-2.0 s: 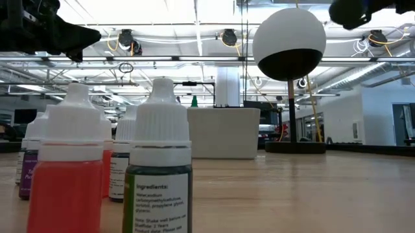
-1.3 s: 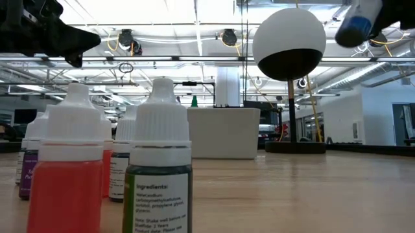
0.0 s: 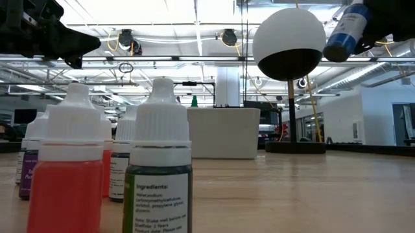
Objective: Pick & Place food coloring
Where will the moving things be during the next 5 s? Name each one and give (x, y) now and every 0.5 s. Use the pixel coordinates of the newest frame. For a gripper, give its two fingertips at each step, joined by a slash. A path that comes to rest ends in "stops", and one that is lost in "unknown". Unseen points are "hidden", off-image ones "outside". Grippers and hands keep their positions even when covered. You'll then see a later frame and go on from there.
blue bottle with blue cap: (349, 28) (299, 23) (223, 34) (196, 68) (196, 87) (197, 101) (196, 111) (192, 110) (185, 117) (183, 121) (184, 122)
robot's right gripper: outside/(353, 3) outside (217, 2)/(218, 7) (192, 48)/(195, 51) (192, 62)/(196, 64) (191, 86)/(195, 86) (192, 97)/(196, 98) (187, 94)/(191, 94) (180, 109)/(185, 109) (181, 116)/(186, 116) (181, 117)/(187, 117)

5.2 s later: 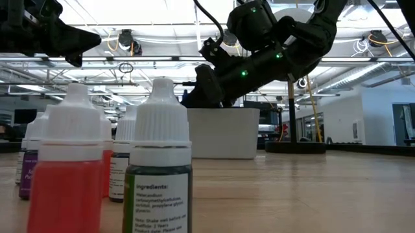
robot's right gripper: (181, 115)/(187, 114) (182, 112)/(188, 112) (182, 110)/(191, 110) (185, 90)/(194, 91) (232, 44)/(233, 49) (286, 49)/(286, 49) (311, 44)/(311, 44) (322, 28)/(322, 28) (325, 37)/(325, 37) stops

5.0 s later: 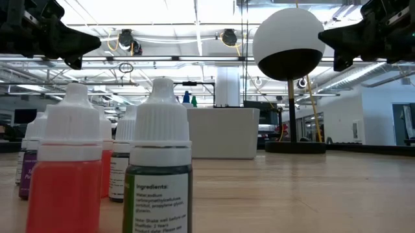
robot's left gripper: (102, 43)/(100, 41) (101, 48)/(98, 46) (102, 19)/(98, 15) (128, 45)/(126, 42) (94, 66)/(86, 62) (75, 99)/(21, 85) (76, 110)/(20, 98) (80, 133)/(23, 131) (78, 133)/(21, 131) (68, 148)/(9, 151) (70, 148)/(12, 151)

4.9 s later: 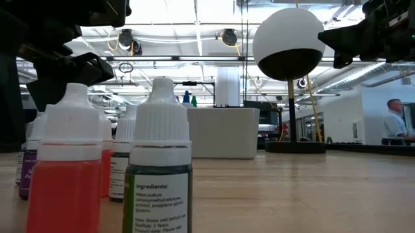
small dark bottle with white cap: (29, 155) (29, 155) (31, 155) (59, 86) (72, 33) (113, 25) (178, 40) (221, 59) (231, 85) hidden hidden
robot's left gripper: (69, 148)/(11, 151) (70, 147)/(17, 150) (52, 150)/(27, 151) (58, 121)/(41, 120) outside (85, 59)/(76, 57) (168, 52)/(166, 50) (234, 46)/(234, 46) (233, 84)/(234, 84) (240, 118)/(240, 119) (240, 133)/(241, 134)

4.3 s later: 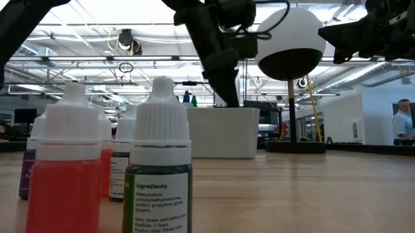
robot's left gripper: (237, 109)/(237, 109) (238, 133)/(239, 134) (243, 136)/(244, 137) (243, 138)/(245, 139) (238, 96)/(242, 96) (171, 15)/(170, 5) outside (92, 1)/(90, 0) (80, 68)/(80, 68) (90, 63)/(89, 62) (90, 67)/(86, 66)

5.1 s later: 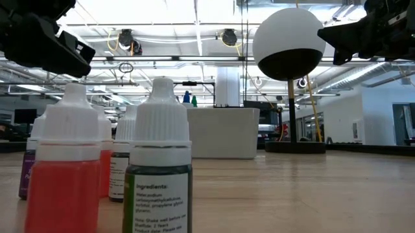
robot's left gripper: (89, 71)/(85, 69) (89, 72)/(84, 71) (92, 65)/(88, 63) (44, 62)/(35, 58) (51, 62)/(5, 41) (78, 105)/outside (86, 113)/(7, 85) (81, 144)/outside (94, 146)/(21, 134) (94, 145)/(23, 134) (81, 143)/(45, 137)

